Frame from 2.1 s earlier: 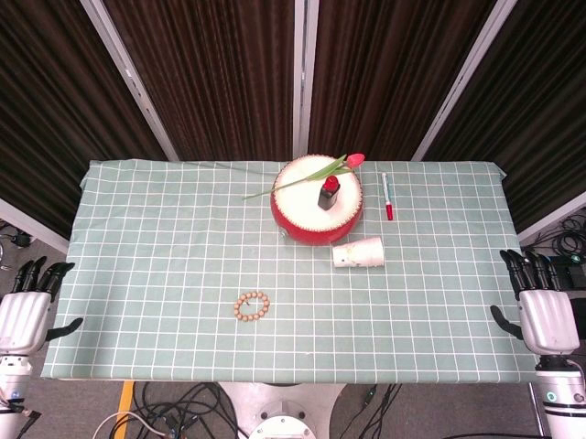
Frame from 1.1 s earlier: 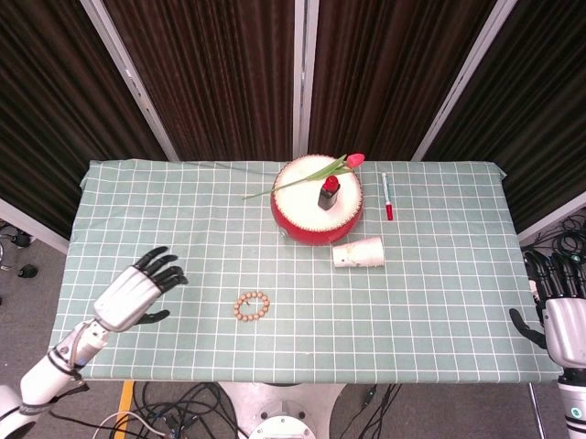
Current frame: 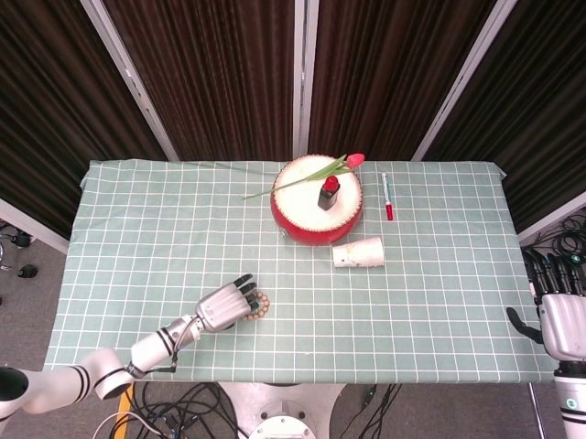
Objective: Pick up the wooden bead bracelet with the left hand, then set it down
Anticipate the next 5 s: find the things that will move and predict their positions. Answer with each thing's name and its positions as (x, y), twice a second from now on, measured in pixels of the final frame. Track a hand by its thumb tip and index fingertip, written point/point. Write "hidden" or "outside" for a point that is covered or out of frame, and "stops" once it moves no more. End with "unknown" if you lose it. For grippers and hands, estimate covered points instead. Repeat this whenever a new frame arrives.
wooden bead bracelet: (252, 306) (250, 305) (248, 308) (249, 311) (249, 298) (246, 284) (240, 279) stops
left robot hand: (234, 323)/(257, 306) (237, 320)/(255, 307) (240, 318)/(252, 307) (247, 310)/(247, 305) (248, 299)/(252, 291) (244, 297)/(246, 278) (231, 294)/(240, 276) (236, 279)/(235, 273) (231, 292)/(235, 272) stops
right robot hand: (508, 308)/(524, 252) (509, 308)/(524, 252) (511, 309)/(527, 253) (514, 309)/(534, 253) (517, 305)/(539, 249) (522, 296)/(544, 237) (522, 290)/(543, 230) stops

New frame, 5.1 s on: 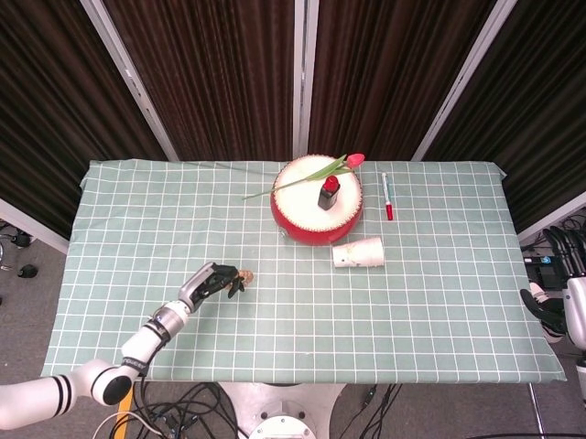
left robot hand: (230, 296)/(238, 274) (227, 296)/(237, 275) (237, 289)/(240, 273) (243, 286)/(241, 271) (238, 292)/(239, 272) (241, 277)/(236, 272) (228, 297)/(240, 275) (233, 287)/(236, 273) (228, 297)/(237, 275) (236, 294)/(238, 273) (242, 277)/(239, 271)

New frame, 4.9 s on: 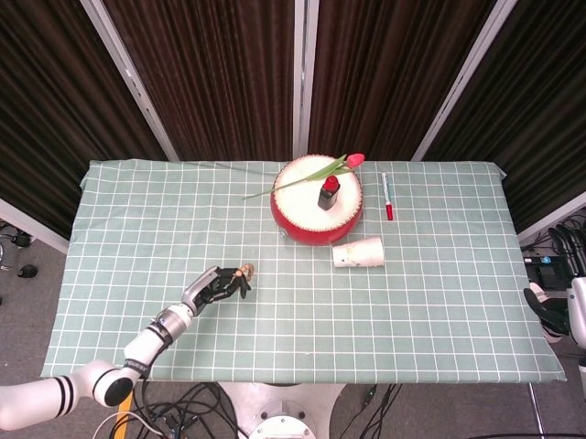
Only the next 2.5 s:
wooden bead bracelet: (244, 274) (245, 273) (242, 264) (243, 268) (263, 285) (263, 285)
left robot hand: (243, 277)/(238, 272) (238, 279)/(241, 269) (234, 273)/(240, 263) (235, 289)/(238, 262) (190, 287)/(191, 246) (92, 280)/(80, 230)
right robot hand: (526, 289)/(549, 230) (526, 290)/(551, 230) (525, 291)/(549, 232) (521, 294)/(544, 235) (519, 300)/(541, 241) (504, 307)/(516, 250)

